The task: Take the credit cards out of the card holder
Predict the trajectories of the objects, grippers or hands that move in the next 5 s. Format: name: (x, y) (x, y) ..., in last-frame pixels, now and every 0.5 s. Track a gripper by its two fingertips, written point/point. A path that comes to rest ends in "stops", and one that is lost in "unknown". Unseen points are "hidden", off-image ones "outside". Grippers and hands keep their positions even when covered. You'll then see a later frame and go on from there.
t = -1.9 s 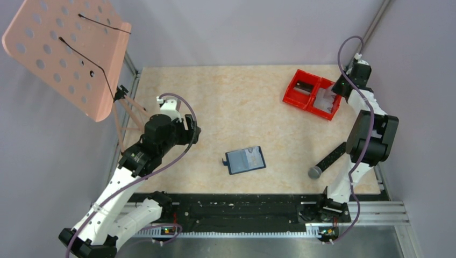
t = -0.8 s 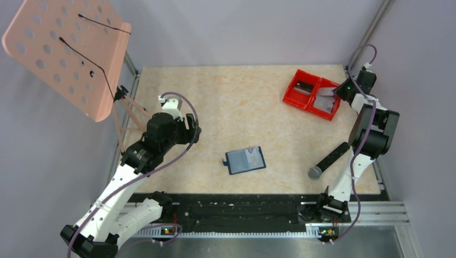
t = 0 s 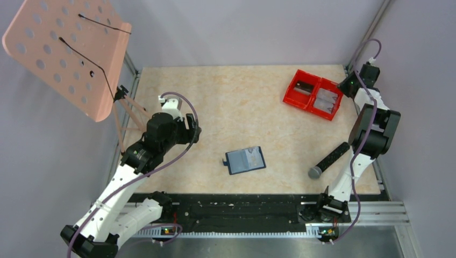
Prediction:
robot's left gripper: (184, 128)/(199, 129) (188, 130)/(203, 131) (206, 149)/(218, 148) (229, 155)/(238, 153) (238, 153)/(244, 152) (239, 157)/(245, 156) stops
robot's right gripper: (337, 87)/(340, 89) (325, 86)/(328, 89) (269, 118)/(274, 119) (256, 146)/(258, 147) (256, 151)/(259, 152) (257, 155)/(260, 156) stops

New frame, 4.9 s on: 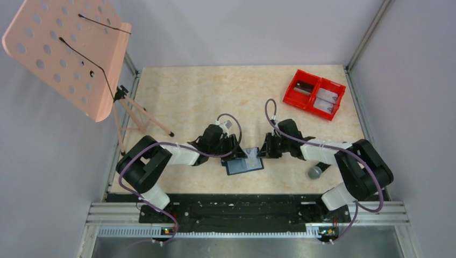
silver credit card: (252, 158) (250, 159) (249, 159) (249, 160) (245, 159) (244, 160) (244, 160) (243, 160) (241, 160) (236, 159) (233, 158)
robot's left gripper: (242, 158)/(247, 156) (242, 158)/(247, 157) (243, 158)/(247, 157) (244, 159)/(244, 159) (239, 157)/(239, 157) (239, 158)/(239, 158) (239, 159)/(239, 159) (239, 159)/(239, 159) (235, 158)/(235, 158) (231, 157)/(231, 157) (228, 156)/(228, 156)
robot's right gripper: (257, 156)/(258, 156) (256, 156)/(256, 156) (255, 157)/(255, 157) (256, 157)/(256, 157) (256, 156)/(256, 156) (256, 157)/(256, 157) (250, 156)/(250, 156) (250, 158)/(250, 158) (249, 157)/(249, 157) (249, 157)/(249, 157) (241, 145)/(243, 145)

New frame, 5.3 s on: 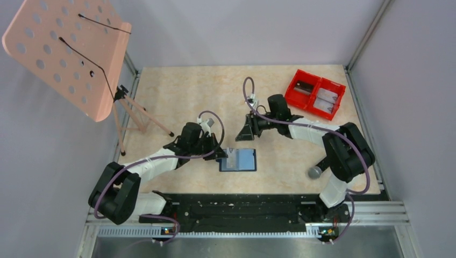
silver credit card: (232, 158) (233, 159) (235, 159) (234, 157) (250, 129) (280, 100) (314, 97) (327, 97) stops
robot's left gripper: (227, 156)/(227, 156) (229, 157)/(229, 157) (231, 156)/(231, 156) (230, 157)/(230, 157) (217, 150)/(231, 150) (190, 131)/(209, 130) (178, 132)/(199, 132) (175, 132)/(196, 132) stops
robot's right gripper: (235, 140)/(238, 136) (236, 145)/(236, 139) (238, 153)/(237, 148) (237, 152)/(237, 152) (251, 123)/(251, 123) (311, 86)/(311, 86) (333, 84)/(333, 84) (331, 91)/(331, 91) (330, 94)/(330, 94) stops

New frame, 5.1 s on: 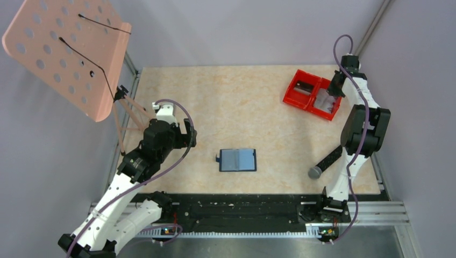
robot's right gripper: (331, 95)/(331, 95) (331, 95)/(331, 95) (337, 85)/(337, 85) (332, 92)/(332, 92) (333, 91)/(333, 91) (335, 90)/(335, 91) (335, 89)/(337, 90) (337, 85)/(339, 87) (326, 98)/(327, 99) (322, 102)/(323, 103) (323, 103)/(323, 104)

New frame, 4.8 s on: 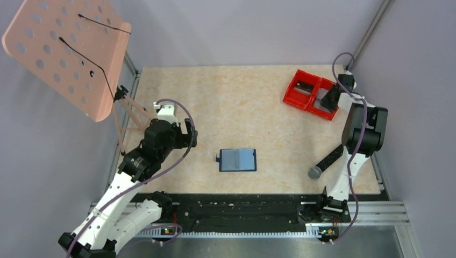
robot's left gripper: (175, 132)/(196, 132) (175, 132)/(196, 132) (175, 132)/(196, 132) (193, 142)/(211, 142) (207, 157)/(221, 155) (218, 159)/(221, 159) (225, 155)/(225, 155) stops
robot's right gripper: (321, 104)/(322, 105) (325, 97)/(326, 97) (324, 95)/(325, 95) (290, 100)/(294, 101) (247, 142)/(253, 143) (239, 149)/(247, 149) (235, 153)/(248, 153) (233, 157)/(246, 155) (237, 155)/(248, 153) (243, 151)/(253, 150) (249, 151)/(258, 150)

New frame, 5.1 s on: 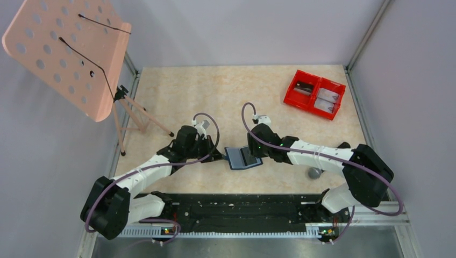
black credit card: (249, 156) (245, 157) (244, 157) (243, 157) (243, 157) (244, 157) (240, 157) (233, 157) (228, 155) (223, 145) (226, 146)
robot's left gripper: (223, 157)/(223, 157) (217, 151)/(222, 150) (232, 153)/(237, 151) (235, 155)/(240, 154) (236, 157)/(241, 156) (239, 157)/(239, 157) (234, 157)/(234, 157) (228, 157)/(228, 157) (223, 155)/(223, 155) (219, 145)/(219, 145) (222, 146)/(222, 146)
robot's right gripper: (249, 151)/(258, 150) (251, 146)/(255, 145) (247, 151)/(250, 151) (249, 154)/(250, 154) (249, 154)/(250, 154) (249, 154)/(250, 154) (250, 154)/(251, 154) (251, 153)/(252, 154) (242, 143)/(244, 140) (231, 160)/(233, 152) (231, 151)/(232, 150)

